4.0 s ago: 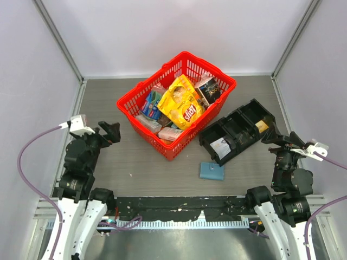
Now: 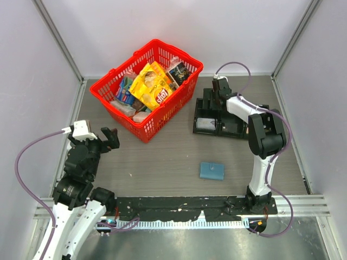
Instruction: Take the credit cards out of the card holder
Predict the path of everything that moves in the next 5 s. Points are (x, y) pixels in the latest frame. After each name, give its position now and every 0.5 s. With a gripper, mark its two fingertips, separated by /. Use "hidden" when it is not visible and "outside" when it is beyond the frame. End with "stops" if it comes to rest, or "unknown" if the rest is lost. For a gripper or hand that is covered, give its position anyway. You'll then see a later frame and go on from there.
blue card holder: (212, 171) (212, 171) (212, 171) (198, 174) (190, 175) (190, 175) (192, 174) (193, 173) (191, 171) (190, 169) (189, 169)
robot's left gripper: (95, 132)/(116, 129) (97, 132)/(117, 129) (110, 127)/(129, 129) (145, 123)/(160, 127) (158, 135)/(173, 138) (162, 163)/(177, 167) (167, 175)/(183, 186) (166, 170)/(182, 179) (164, 156)/(181, 162) (166, 155)/(183, 155) (173, 161)/(187, 160)
robot's right gripper: (206, 106)/(222, 107) (210, 105)/(227, 105) (212, 148)/(228, 150) (190, 171)/(206, 170) (185, 172)/(201, 168) (191, 176)/(205, 171) (196, 164)/(209, 163) (190, 165)/(196, 165) (194, 168)/(200, 168) (193, 163)/(197, 162) (195, 166)/(196, 166)

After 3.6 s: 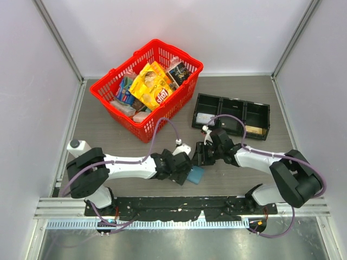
blue card holder: (193, 173) (191, 171) (190, 169) (189, 169) (188, 168) (187, 168) (186, 167) (184, 167) (183, 167) (182, 165) (182, 164)
robot's left gripper: (165, 168)/(181, 177) (164, 156)/(181, 162) (167, 155)/(183, 154) (173, 162)/(187, 161) (178, 165)/(188, 164) (180, 166)/(182, 166) (180, 164)/(180, 164) (178, 164)/(178, 164) (177, 164)/(177, 164) (176, 162)/(176, 162) (175, 161)/(175, 161)
robot's right gripper: (190, 165)/(196, 165) (195, 166)/(201, 166) (193, 163)/(197, 163) (195, 165)/(196, 165) (193, 164)/(194, 164) (192, 164)/(193, 164) (192, 164)/(199, 163) (184, 165)/(191, 164) (182, 166)/(188, 165) (190, 163)/(190, 163) (192, 165)/(199, 164)

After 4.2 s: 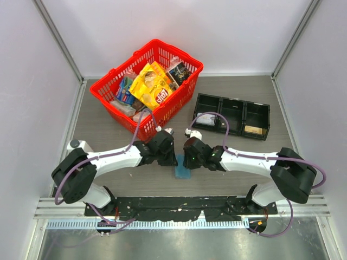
robot's left gripper: (176, 163)/(176, 163) (175, 161)/(175, 161) (175, 161)/(175, 161) (175, 161)/(175, 161) (170, 156)/(188, 158) (173, 156)/(191, 159) (174, 157)/(192, 161) (174, 157)/(191, 160) (175, 154)/(183, 156) (170, 159)/(181, 161) (174, 159)/(186, 160)
robot's right gripper: (185, 164)/(186, 164) (193, 163)/(194, 163) (191, 164)/(197, 163) (195, 165)/(196, 165) (197, 161)/(197, 161) (196, 161)/(197, 161) (197, 161)/(197, 161) (197, 161)/(198, 161) (201, 161)/(202, 161) (205, 161)/(206, 161) (205, 162)/(205, 162)

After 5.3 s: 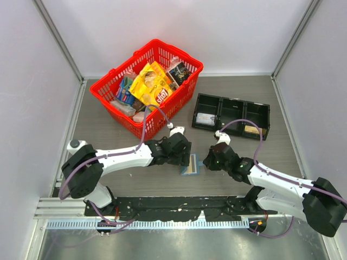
robot's left gripper: (174, 159)/(188, 161) (173, 159)/(190, 161) (174, 159)/(192, 161) (174, 159)/(192, 161) (176, 158)/(190, 159) (171, 161)/(176, 162) (171, 163)/(172, 163) (176, 163)/(176, 163) (177, 163)/(177, 163) (177, 163)/(178, 163) (172, 161)/(179, 161)
robot's right gripper: (205, 162)/(205, 162) (205, 162)/(205, 162) (204, 162)/(205, 162) (204, 162)/(205, 162) (204, 162)/(205, 162) (205, 162)/(206, 162) (202, 158)/(209, 158) (193, 156)/(201, 156) (190, 160)/(196, 160) (185, 158)/(190, 158) (185, 159)/(190, 159)

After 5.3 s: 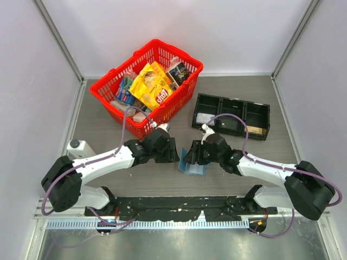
robot's left gripper: (170, 159)/(178, 159) (180, 153)/(183, 152) (182, 156)/(185, 156) (183, 156)/(185, 156) (182, 160)/(182, 160) (180, 161)/(180, 161) (178, 164)/(178, 164) (178, 165)/(178, 165) (176, 165)/(176, 165) (175, 161)/(175, 161) (179, 154)/(179, 154)
robot's right gripper: (184, 160)/(190, 159) (184, 160)/(190, 159) (184, 160)/(190, 159) (184, 160)/(187, 160) (184, 160)/(190, 160) (188, 159)/(196, 159) (190, 160)/(199, 160) (186, 160)/(194, 160) (179, 162)/(187, 161) (178, 164)/(186, 164) (180, 164)/(185, 164)

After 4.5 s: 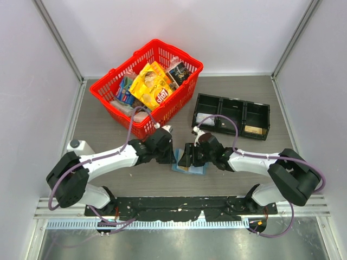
robot's left gripper: (175, 161)/(175, 161) (179, 154)/(179, 154) (179, 159)/(179, 159) (174, 163)/(174, 163) (174, 163)/(174, 163) (175, 164)/(175, 164) (175, 163)/(175, 163) (176, 164)/(176, 164) (176, 164)/(176, 164) (176, 164)/(176, 164) (179, 162)/(179, 162)
robot's right gripper: (178, 164)/(186, 164) (180, 164)/(185, 164) (182, 164)/(186, 164) (185, 161)/(190, 162) (185, 161)/(189, 162) (184, 162)/(187, 162) (187, 163)/(187, 163) (185, 161)/(187, 162) (188, 161)/(188, 161) stops

